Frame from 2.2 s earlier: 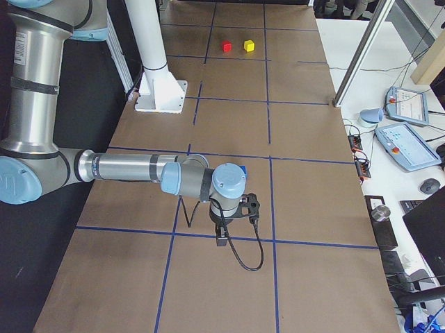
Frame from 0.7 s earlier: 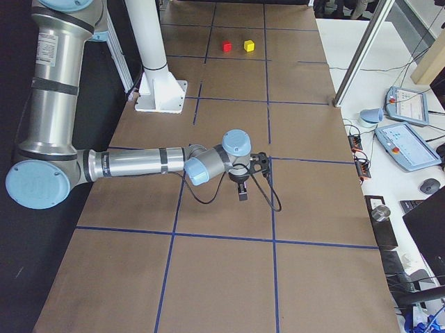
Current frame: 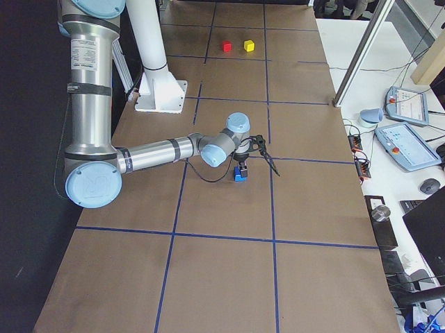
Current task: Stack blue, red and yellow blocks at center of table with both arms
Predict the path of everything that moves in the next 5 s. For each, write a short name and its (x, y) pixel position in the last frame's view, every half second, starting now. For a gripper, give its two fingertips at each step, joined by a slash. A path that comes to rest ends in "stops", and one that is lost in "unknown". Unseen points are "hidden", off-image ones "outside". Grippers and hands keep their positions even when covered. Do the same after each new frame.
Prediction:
blue block: (240, 173) (239, 173) (239, 172) (238, 171) (246, 144) (253, 115) (257, 96) (255, 96) stops
robot's right gripper: (239, 160)/(243, 176) (237, 166)/(241, 182) (239, 167)/(242, 181) (238, 166)/(240, 175) (249, 137)/(251, 146) (257, 107)/(259, 114) (259, 93)/(259, 99) (256, 95)/(255, 101) (254, 95)/(254, 101) (257, 89)/(257, 100) (276, 89)/(275, 101)

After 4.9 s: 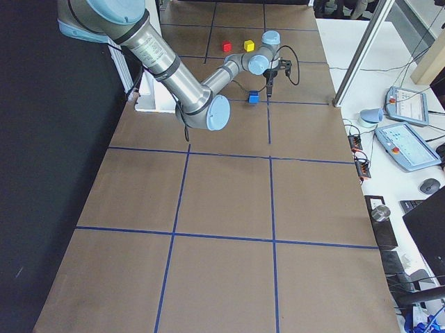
robot's left gripper: outside outside outside outside outside outside/(254, 3) (253, 14)/(248, 19) (239, 26)/(235, 31) (233, 31)/(225, 36) stops
robot's right gripper: (270, 86)/(269, 98) (285, 109)/(286, 123) (277, 149)/(284, 166) (247, 194)/(257, 215) (223, 210)/(230, 233) (222, 209)/(228, 232) stops

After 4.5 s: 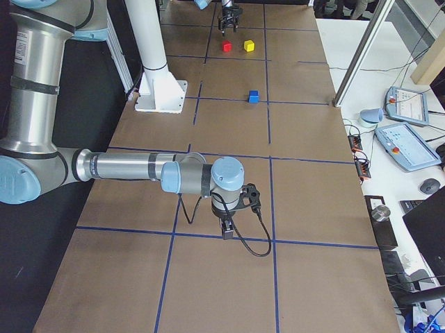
red block: (227, 46) (227, 46) (227, 46) (227, 46) (227, 46) (228, 46) (228, 46) (231, 49) (234, 55) (238, 60) (242, 71)
robot's left gripper: (233, 32)/(223, 36) (234, 34)/(223, 38) (234, 37)/(224, 40) (233, 38)/(223, 42) (232, 41)/(221, 44) (231, 43)/(221, 46) (229, 46)/(222, 48) (229, 46)/(224, 48) (234, 51)/(230, 54) (239, 61)/(237, 65) (241, 79)/(240, 84)

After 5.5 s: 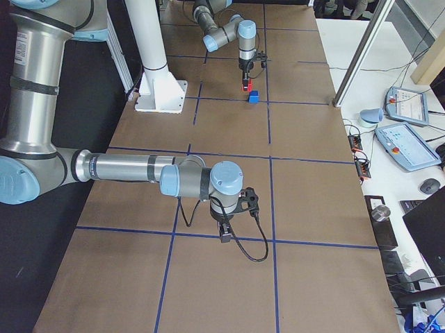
robot's left gripper: (245, 85)/(245, 91) (250, 87)/(250, 93) (254, 87)/(254, 93) stops

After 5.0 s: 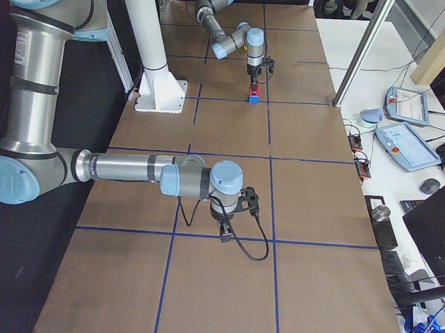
robot's left gripper: (253, 88)/(253, 95) (256, 77)/(257, 85) (256, 51)/(255, 57) (257, 32)/(255, 38) (250, 27)/(252, 34) (246, 32)/(249, 40) (244, 38)/(247, 45) (244, 41)/(247, 48) (244, 42)/(247, 49) (245, 45)/(247, 49) (249, 45)/(251, 49)

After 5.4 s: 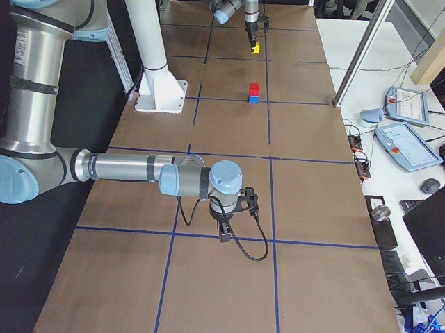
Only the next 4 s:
yellow block: (254, 48) (255, 58) (256, 69) (257, 80) (256, 81) stops
robot's left gripper: (250, 52)/(251, 57) (254, 66)/(255, 71) (254, 77)/(255, 83) (254, 79)/(254, 85) stops

